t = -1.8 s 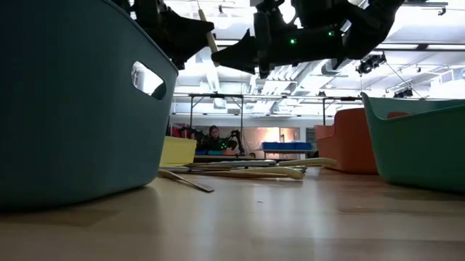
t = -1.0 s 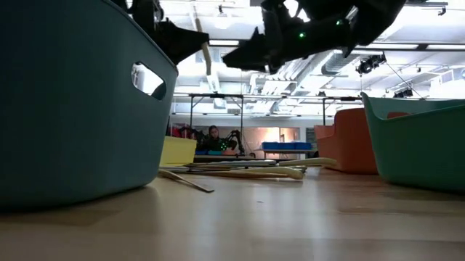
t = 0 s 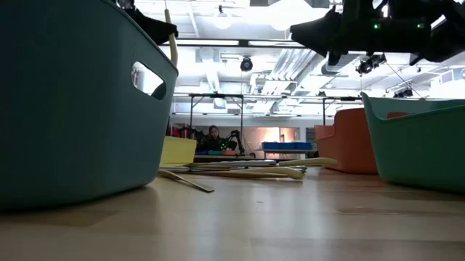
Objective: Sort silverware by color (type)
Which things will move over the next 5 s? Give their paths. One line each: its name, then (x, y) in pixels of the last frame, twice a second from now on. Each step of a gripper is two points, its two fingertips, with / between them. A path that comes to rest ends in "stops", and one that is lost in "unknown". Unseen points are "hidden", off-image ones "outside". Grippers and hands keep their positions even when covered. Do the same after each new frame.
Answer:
robot's left gripper: (179, 23)/(178, 21) (180, 27)/(180, 25) (144, 17)/(141, 14) (42, 62)/(33, 61) (23, 106)/(13, 106) (10, 137)/outside (15, 140)/outside (36, 117)/outside (138, 29)/(124, 25) outside (176, 28)/(173, 21)

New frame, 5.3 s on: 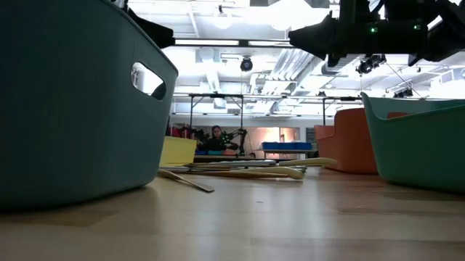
cream-handled knife: (248, 172) (248, 172) (248, 172) (248, 172) (248, 172) (248, 172) (248, 172) (247, 172) (245, 169) (248, 152) (267, 121)
robot's right gripper: (289, 36)/(289, 40) (289, 36)/(289, 40) (276, 56)/(277, 61) (268, 108)/(269, 111) (275, 161)/(275, 158) (278, 164)/(278, 162) (282, 178)/(282, 175) (283, 180)/(284, 178) (288, 174)/(288, 172) (298, 142)/(297, 141) (313, 120)/(312, 118)

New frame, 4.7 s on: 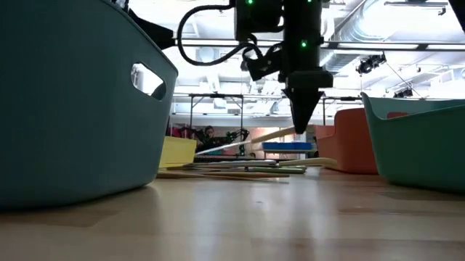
cream-handled knife: (251, 141) (278, 108) (248, 34) (238, 17) (225, 16) (210, 15) (197, 15) (194, 15) (194, 15) (189, 18) (171, 22)
robot's left gripper: (176, 31)/(174, 24) (175, 32)/(173, 25) (175, 31)/(172, 23) (175, 30)/(173, 23) (175, 24)/(173, 14) (177, 14)/(174, 2) (194, 23)/(191, 11) (209, 17)/(207, 5) (208, 12)/(208, 9) (208, 18)/(207, 16) (181, 25)/(181, 24)
robot's right gripper: (300, 131)/(299, 129) (307, 109)/(308, 109) (256, 50)/(257, 53) (249, 47)/(250, 50) (249, 46)/(250, 48) (239, 44)/(239, 47) (206, 51)/(207, 53) (206, 49)/(207, 52) (205, 50)/(206, 52) (205, 52)/(208, 59) (233, 61)/(239, 66)

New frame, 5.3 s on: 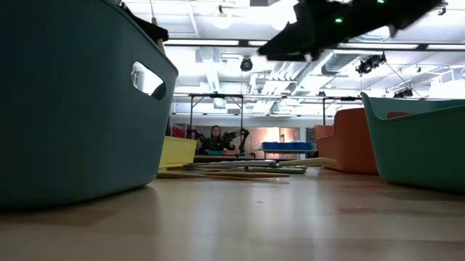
robot's left gripper: (168, 25)/(168, 23) (167, 21)/(167, 20) (166, 19)/(165, 18) (107, 18)/(103, 16) (17, 84)/(8, 83) (15, 127)/(4, 127) (24, 126)/outside (43, 86)/(2, 81) outside (172, 5)/outside (173, 21)/(171, 11)
robot's right gripper: (261, 51)/(268, 56) (278, 28)/(276, 41) stops

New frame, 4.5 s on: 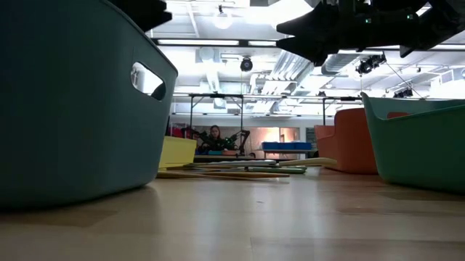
cream-handled knife: (283, 164) (283, 164) (283, 164) (283, 164) (283, 164) (283, 164) (292, 167) (292, 167) (289, 162) (279, 144) (259, 118)
robot's left gripper: (172, 5)/outside (173, 21)/(171, 11) stops
robot's right gripper: (277, 29)/(276, 43) (277, 28)/(276, 41) (277, 28)/(276, 41) (270, 81)/(275, 84) (288, 142)/(285, 140) (292, 162)/(290, 159) (300, 171)/(298, 168) (300, 170)/(299, 170) (295, 164)/(295, 163) (283, 147)/(283, 147) (258, 121)/(258, 121)

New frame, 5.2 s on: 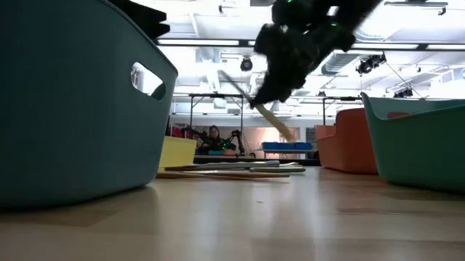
cream-handled knife: (257, 106) (245, 65) (236, 32) (222, 20) (211, 21) (211, 23) (195, 18) (166, 10) (144, 3) stops
robot's left gripper: (170, 16)/(167, 5) (170, 16)/(167, 5) (170, 19)/(167, 9) (197, 37)/(195, 27) (220, 52)/(219, 44) (219, 47)/(219, 44) (210, 52)/(211, 51) (162, 26)/(162, 24) (158, 17)/(157, 14) stops
robot's right gripper: (249, 100)/(248, 101) (235, 41)/(235, 42) (235, 42)/(235, 44) (214, 23)/(214, 25) (207, 25)/(207, 27) (206, 28)/(207, 30) (211, 26)/(211, 33) (250, 31)/(251, 36) (267, 27)/(267, 34) stops

